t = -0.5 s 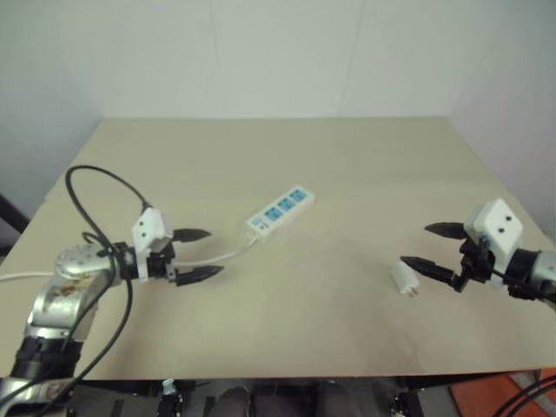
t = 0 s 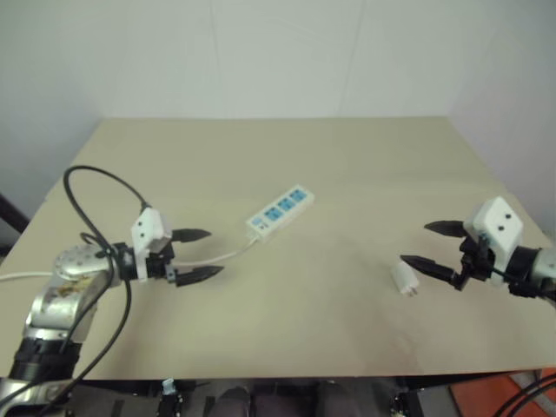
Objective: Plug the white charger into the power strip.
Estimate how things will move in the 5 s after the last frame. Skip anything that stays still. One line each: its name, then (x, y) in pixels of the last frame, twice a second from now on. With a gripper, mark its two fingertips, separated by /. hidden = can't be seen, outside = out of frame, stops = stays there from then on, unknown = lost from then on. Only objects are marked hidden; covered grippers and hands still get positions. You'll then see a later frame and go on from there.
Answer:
white power strip with blue sockets: (280, 213) (279, 223) (279, 234) (283, 240) (285, 241) (297, 248) (304, 282) (303, 298) stops
white charger: (405, 277) (405, 277) (405, 277) (409, 280) (411, 281) (411, 281) (409, 279) (407, 278) (410, 280) (410, 280) (384, 225)
left gripper: (211, 234)/(224, 268) (221, 247)/(231, 272) (231, 261)/(237, 276) (235, 241)/(248, 267) (254, 235)/(270, 263) (268, 243)/(282, 269) (273, 266)/(280, 300) (273, 278)/(277, 314) stops
right gripper: (423, 227)/(400, 256) (419, 226)/(396, 256) (415, 225)/(392, 255) (414, 224)/(390, 254) (412, 219)/(388, 250) (408, 215)/(383, 246) (409, 212)/(383, 237) (414, 224)/(389, 239) (414, 256)/(396, 269) (403, 268)/(384, 283) (379, 214)/(366, 221)

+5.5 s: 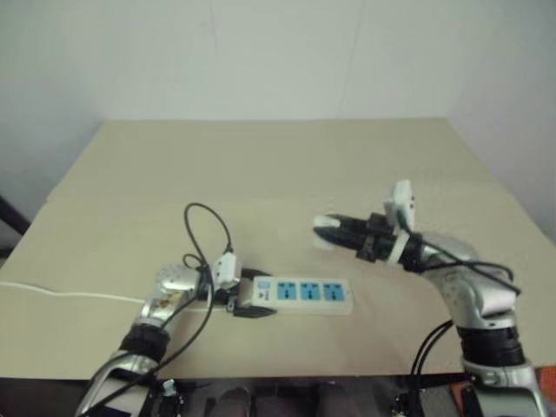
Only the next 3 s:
white charger: (326, 233) (300, 257) (285, 275) (286, 278) stops
left gripper: (273, 276)/(277, 312) (272, 276)/(277, 312) (271, 276)/(276, 312) (271, 277)/(276, 312) (269, 279)/(275, 315) (267, 277)/(268, 315) (232, 261)/(230, 301)
right gripper: (321, 215)/(313, 229) (294, 243)/(288, 258) (277, 262)/(273, 278) (278, 267)/(275, 282) (278, 270)/(275, 286) (281, 268)/(281, 305) (346, 253)/(344, 292)

